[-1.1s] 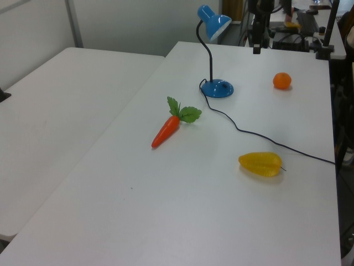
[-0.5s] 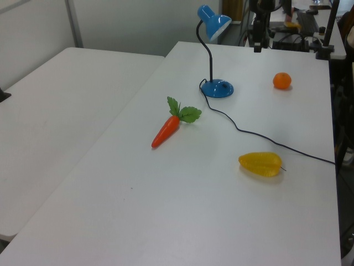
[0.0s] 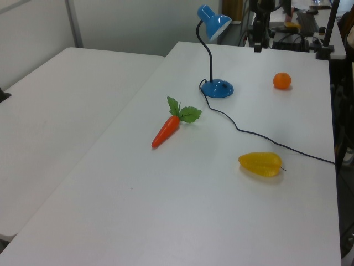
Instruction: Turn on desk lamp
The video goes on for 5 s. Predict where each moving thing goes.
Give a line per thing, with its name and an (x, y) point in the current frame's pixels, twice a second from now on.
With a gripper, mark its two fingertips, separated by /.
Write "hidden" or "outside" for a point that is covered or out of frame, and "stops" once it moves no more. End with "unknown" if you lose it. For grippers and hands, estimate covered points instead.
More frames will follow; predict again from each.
gripper: (262, 39)/(258, 51) (261, 47)/(260, 51) (260, 50)/(260, 50) (254, 58)/(254, 59) (245, 72)/(245, 72) (236, 79)/(236, 79) (229, 80)/(229, 80) (226, 82)/(226, 82) (225, 82)/(225, 82) stops

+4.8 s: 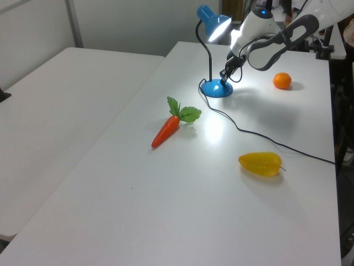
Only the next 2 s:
gripper: (223, 83)/(222, 83) (222, 82)/(222, 82) (222, 84)/(222, 84) (246, 61)/(246, 61) (258, 48)/(255, 56)

